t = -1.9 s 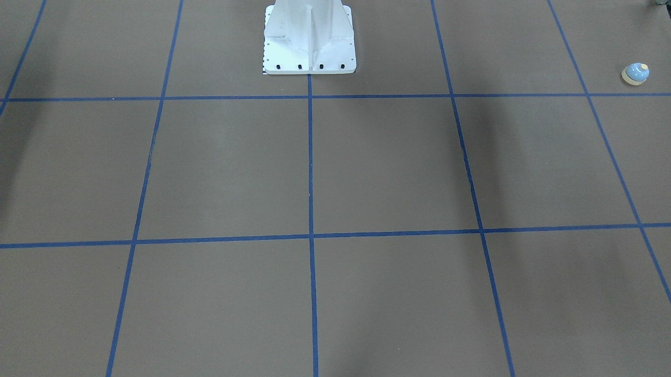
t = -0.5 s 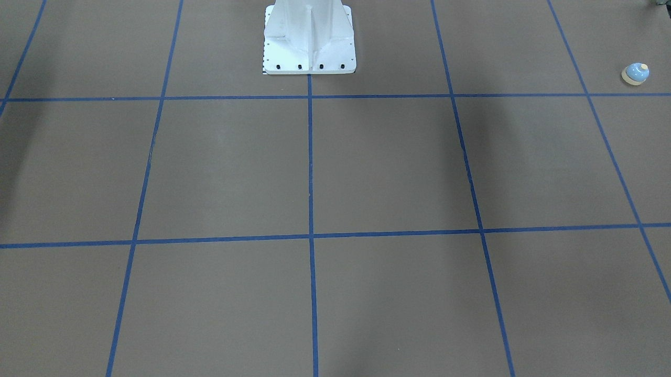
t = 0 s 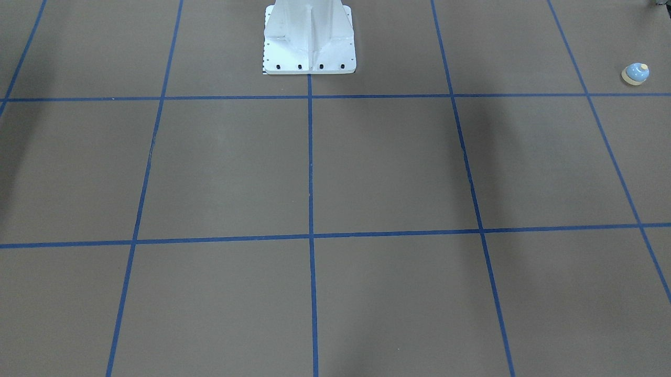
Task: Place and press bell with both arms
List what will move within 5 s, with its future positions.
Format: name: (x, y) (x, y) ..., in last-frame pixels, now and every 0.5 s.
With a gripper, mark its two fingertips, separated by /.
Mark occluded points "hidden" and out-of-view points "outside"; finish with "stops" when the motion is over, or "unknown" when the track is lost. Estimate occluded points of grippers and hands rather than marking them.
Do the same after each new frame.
robot's left gripper: outside outside outside outside/(664, 130) outside/(642, 94) (665, 76)/(634, 73) (662, 70)/(632, 67) (655, 70)/(626, 66) (652, 69)/(624, 64) (650, 73)/(622, 68) (650, 75)/(622, 70)

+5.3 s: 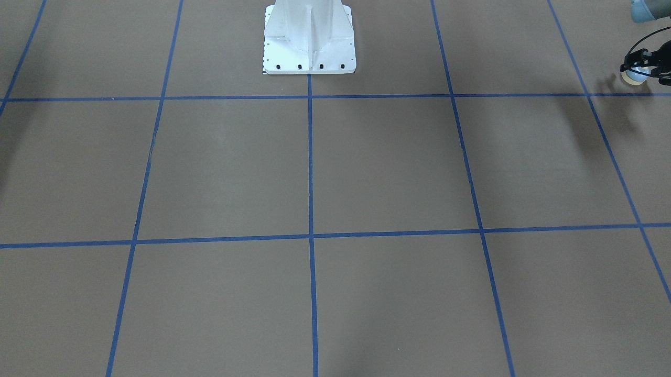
small blue bell: (635, 73) (635, 73) (635, 73) (635, 73) (635, 75) (634, 79) (634, 83) (630, 106) (623, 153) (617, 200) (505, 212)
robot's left gripper: (650, 75)/(622, 70) (650, 75)/(622, 70) (650, 79)/(622, 74) (649, 79)/(622, 74) (648, 78)/(622, 74) (644, 78)/(624, 74) (641, 80)/(621, 74) (640, 112)/(619, 104) (635, 164)/(611, 153) (623, 210)/(594, 197) (524, 223)/(495, 210)

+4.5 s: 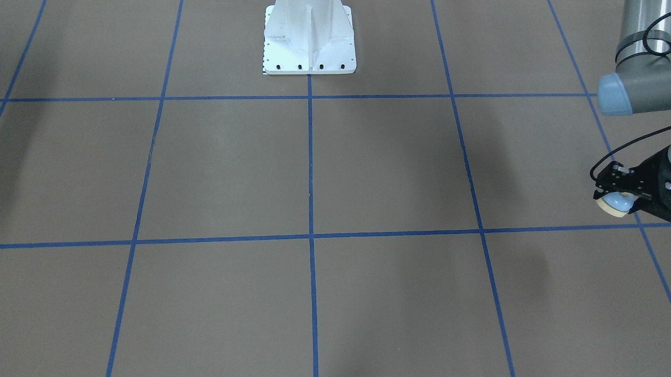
small blue bell: (616, 201) (503, 213) (410, 199) (318, 182) stops
robot's left gripper: (623, 211)/(593, 198) (522, 223)/(493, 210) (399, 203)/(371, 194) (331, 184)/(305, 177) (317, 176)/(293, 171) (321, 181)/(297, 175) (323, 184)/(300, 178) (329, 189)/(295, 180) (343, 206)/(305, 195) (414, 218)/(368, 201) (566, 196)/(515, 184)

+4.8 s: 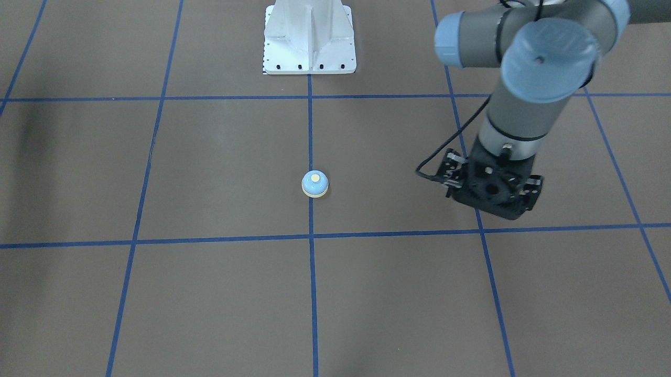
robot's left gripper: (497, 213)/(448, 195) (638, 168)/(590, 162) outside outside outside stops
robot's right gripper: outside (70, 151)/(24, 168) (203, 142)/(161, 153) (278, 126)/(237, 132) (329, 144)/(301, 145) (317, 161)/(317, 161) (315, 166)/(315, 166) (312, 177)/(312, 177) stops

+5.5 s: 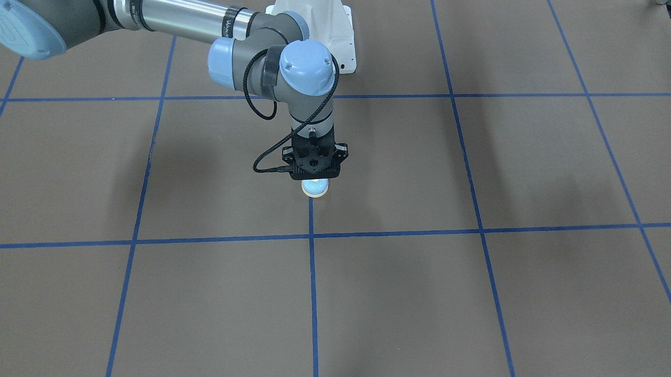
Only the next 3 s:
robot's right gripper: (319, 175)/(310, 175) (259, 195)/(217, 201) (107, 216)/(56, 230) outside outside outside outside

